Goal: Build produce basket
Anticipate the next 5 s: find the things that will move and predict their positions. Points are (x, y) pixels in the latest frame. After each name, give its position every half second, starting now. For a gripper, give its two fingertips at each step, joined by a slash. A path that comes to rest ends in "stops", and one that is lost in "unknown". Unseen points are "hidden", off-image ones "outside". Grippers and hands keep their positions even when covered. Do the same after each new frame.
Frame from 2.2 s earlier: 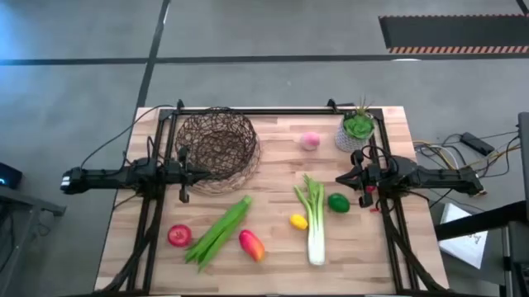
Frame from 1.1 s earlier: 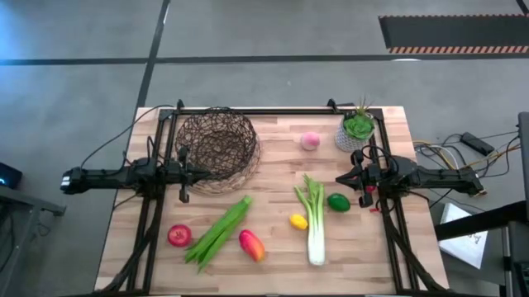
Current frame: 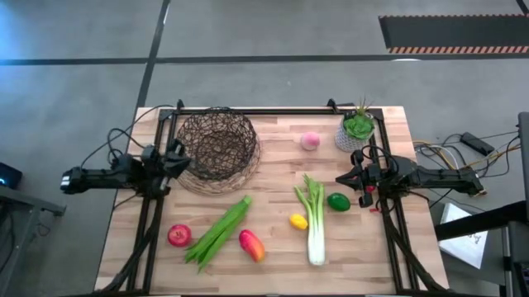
green corn in husk: (219, 233) (219, 233) (219, 233) (219, 233) (220, 232) (223, 229) (224, 224) (232, 193) (227, 147) (218, 136) (211, 144)
robot's left gripper: (198, 162)/(198, 162) (234, 165)/(234, 165) (243, 198)/(243, 198) (233, 217)/(235, 220) (217, 217)/(226, 227) (222, 216)/(232, 224) (229, 220)/(230, 223) (243, 193)/(244, 194) (242, 137)/(243, 138) (220, 131)/(220, 132) (210, 144)/(210, 145)

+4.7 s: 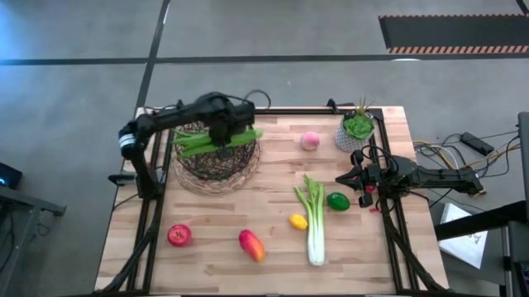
green corn in husk: (216, 141) (207, 145) (205, 141) (207, 141) (205, 138) stops
robot's left gripper: (218, 139)/(218, 141) (206, 143)/(206, 144) (206, 137)/(207, 139) (208, 136)/(209, 137) (205, 125)/(206, 136) (203, 118)/(204, 130) (216, 121)/(222, 132) (249, 184)/(251, 198) (253, 234)/(250, 248) (256, 239)/(251, 252) (256, 236)/(249, 253)

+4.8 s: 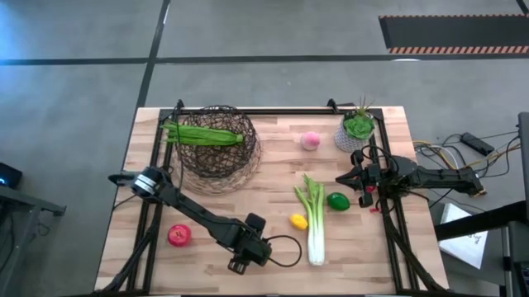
robot's left gripper: (256, 239)/(251, 252) (251, 233)/(245, 249) (244, 209)/(241, 224) (230, 146)/(237, 160) (221, 146)/(229, 159) (220, 141)/(229, 154) (226, 133)/(238, 148) (249, 158)/(261, 178) (272, 191)/(284, 211) (274, 184)/(287, 202) (273, 183)/(286, 201)
robot's right gripper: (335, 181)/(335, 181) (335, 181)/(335, 181) (335, 181)/(335, 181) (335, 181)/(335, 181) (335, 181)/(335, 181) (335, 181)/(335, 181) (335, 181)/(335, 181) (335, 181)/(335, 181) (335, 181)/(335, 181) (338, 176)/(337, 175) (327, 193)/(327, 193)

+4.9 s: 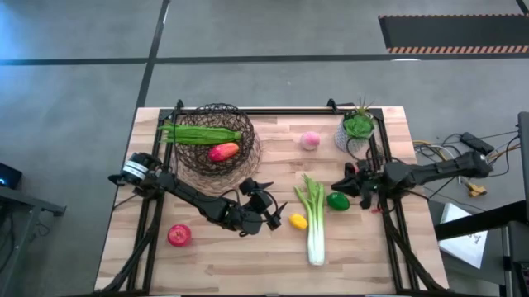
celery bunch: (314, 221) (314, 221) (313, 221) (314, 217) (316, 213) (314, 209) (302, 201) (292, 196) (290, 198) (285, 189) (251, 177)
robot's left gripper: (273, 183)/(286, 201) (273, 183)/(285, 201) (270, 184)/(282, 202) (267, 186)/(279, 203) (267, 188)/(279, 206) (267, 189)/(279, 207) (267, 191)/(278, 210) (259, 200)/(271, 220) (244, 213)/(256, 235) (227, 237)/(235, 263) (214, 236)/(224, 261)
robot's right gripper: (329, 189)/(329, 189) (325, 212)/(326, 208) (312, 234)/(318, 226) (307, 232)/(313, 222) (315, 225)/(316, 221) (321, 215)/(321, 215) (303, 205)/(303, 205) (294, 197)/(295, 193) (285, 205)/(288, 191) (280, 194)/(281, 189) (254, 178)/(253, 175)

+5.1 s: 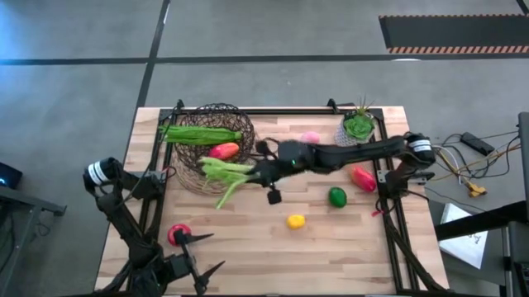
red-orange mango: (223, 152) (223, 152) (217, 155) (211, 157) stops
celery bunch: (242, 174) (208, 139) (207, 140) stops
robot's left gripper: (214, 235)/(224, 261) (213, 236)/(223, 262) (214, 234)/(224, 260) (218, 227)/(230, 252) (218, 226)/(230, 250) (218, 225)/(229, 249) (227, 205)/(242, 225) (250, 188)/(266, 209) (241, 239)/(251, 257) (169, 236)/(189, 246) (167, 229)/(185, 240)
robot's right gripper: (245, 176)/(245, 174) (207, 138)/(207, 135) (205, 141)/(204, 139) (207, 145)/(207, 137) (211, 136)/(211, 125) (248, 143)/(247, 139) (290, 181)/(290, 180) (305, 204)/(305, 203) (299, 211)/(299, 210) (290, 217)/(289, 216) (288, 218)/(288, 217)

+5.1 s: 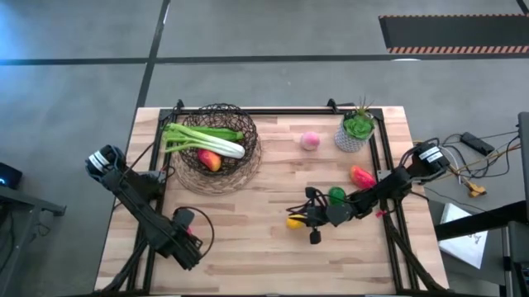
red apple: (181, 234) (182, 234) (183, 231) (191, 229) (220, 208) (242, 171) (232, 164) (228, 160) stops
robot's left gripper: (168, 230)/(185, 240) (171, 229)/(180, 235) (174, 230)/(179, 234) (177, 234)/(178, 234) (218, 215)/(218, 215) (242, 146)/(242, 146) (222, 159)/(223, 160) (225, 157)/(227, 160) (231, 152)/(237, 159) (273, 214)/(274, 226) (269, 218)/(272, 229)
robot's right gripper: (288, 218)/(288, 217) (287, 218)/(287, 217) (287, 218)/(287, 217) (288, 218)/(288, 216) (307, 207)/(307, 206) (309, 208)/(309, 207) (306, 210)/(306, 209) (304, 211)/(304, 210) (312, 205)/(312, 204) (308, 222)/(308, 220) (297, 235)/(292, 222)

